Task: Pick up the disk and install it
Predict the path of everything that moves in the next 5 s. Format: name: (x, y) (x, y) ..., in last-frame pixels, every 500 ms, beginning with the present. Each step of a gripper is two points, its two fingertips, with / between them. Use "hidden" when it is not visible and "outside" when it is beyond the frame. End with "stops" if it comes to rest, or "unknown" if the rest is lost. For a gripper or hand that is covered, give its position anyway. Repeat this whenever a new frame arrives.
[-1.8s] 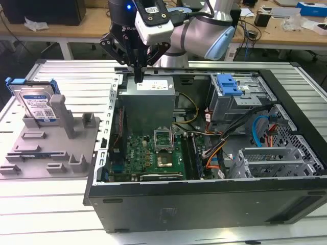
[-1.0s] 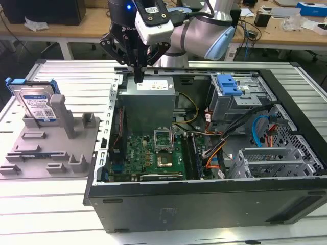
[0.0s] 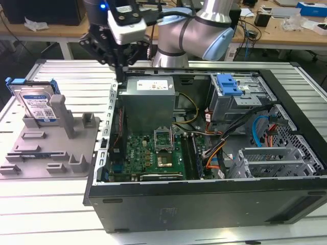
gripper: (122, 79)/(122, 79) (112, 78)/(112, 78) (102, 75)/(102, 75) (93, 73)/(92, 73) (82, 70)/(82, 70) (71, 68)/(71, 68) (57, 67)/(57, 67) (45, 67)/(45, 67) (39, 66)/(39, 66) stops

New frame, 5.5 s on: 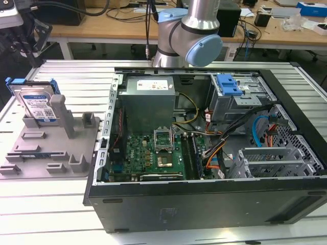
gripper: (38, 66)/(37, 66) (36, 66)/(36, 66) (35, 66)/(35, 66) (35, 66)/(34, 66) (37, 66)/(31, 67) (41, 65)/(26, 68) (40, 65)/(25, 69) stops

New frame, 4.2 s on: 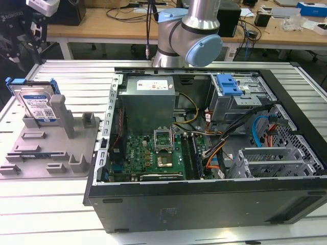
gripper: (38, 64)/(26, 70) (37, 64)/(26, 71) (37, 64)/(26, 71) (35, 64)/(27, 72) (35, 65)/(28, 72) (35, 64)/(28, 72) (34, 64)/(27, 72) (34, 64)/(27, 71) (34, 63)/(28, 71) (30, 64)/(23, 72) (25, 63)/(19, 71)

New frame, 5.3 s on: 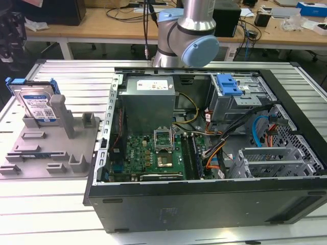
gripper: (24, 63)/(17, 71) (23, 64)/(17, 71) (21, 66)/(16, 73) (21, 67)/(16, 75) (22, 69)/(17, 76) (22, 68)/(16, 78) (23, 70)/(17, 80) (24, 72)/(18, 81) (24, 74)/(18, 83) (25, 75)/(18, 85) (25, 77)/(19, 86)

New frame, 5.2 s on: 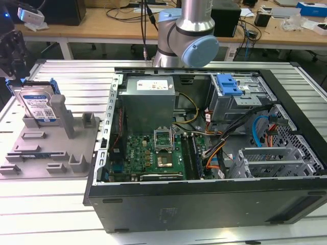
gripper: (25, 78)/(19, 87) (26, 79)/(20, 88) (26, 80)/(20, 89) (26, 81)/(20, 91) (27, 82)/(21, 92) (27, 83)/(22, 93) (28, 84)/(22, 94) (28, 85)/(22, 95) (28, 86)/(23, 96) (28, 88)/(24, 96) (29, 89)/(24, 96)

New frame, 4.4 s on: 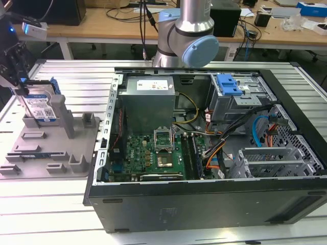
hard disk in blue caddy: (39, 104) (39, 103) (40, 103) (40, 103) (40, 103) (39, 102) (38, 100) (36, 97) (34, 91) (30, 84) (26, 77)
gripper: (28, 88)/(24, 96) (29, 89)/(24, 96) (29, 89)/(24, 96) (28, 90)/(25, 96) (29, 90)/(25, 96) (29, 90)/(25, 96) (27, 87)/(23, 93) (25, 83)/(21, 90) (23, 78)/(18, 85) (18, 71)/(14, 77) (14, 61)/(9, 68)

